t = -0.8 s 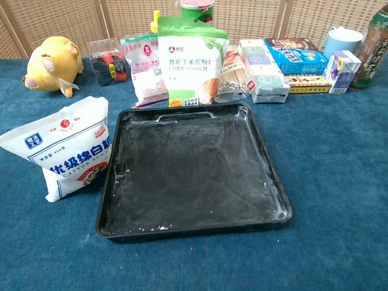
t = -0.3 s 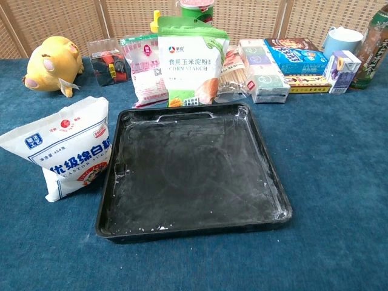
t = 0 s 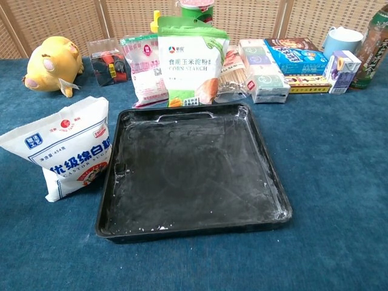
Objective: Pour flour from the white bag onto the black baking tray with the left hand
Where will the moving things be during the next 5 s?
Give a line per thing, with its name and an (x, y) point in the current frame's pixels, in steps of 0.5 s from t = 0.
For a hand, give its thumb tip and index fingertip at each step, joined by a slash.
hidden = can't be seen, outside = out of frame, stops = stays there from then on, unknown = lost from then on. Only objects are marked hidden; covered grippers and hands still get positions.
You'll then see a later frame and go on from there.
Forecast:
white castor sugar bag: (69, 146) (69, 146) (66, 141) (63, 129) (61, 104) (67, 82) (115, 104) (143, 137) (143, 133) (122, 101) (98, 103)
left five-fingered robot hand: outside (70, 189)/(44, 118) (75, 179)/(57, 127) (71, 162)/(61, 128) (55, 134)/(52, 100) (47, 106)/(54, 72) (87, 107)/(104, 83) (121, 116)/(141, 100) (120, 106)/(140, 92) (96, 94)/(115, 74) (78, 117)/(88, 87)

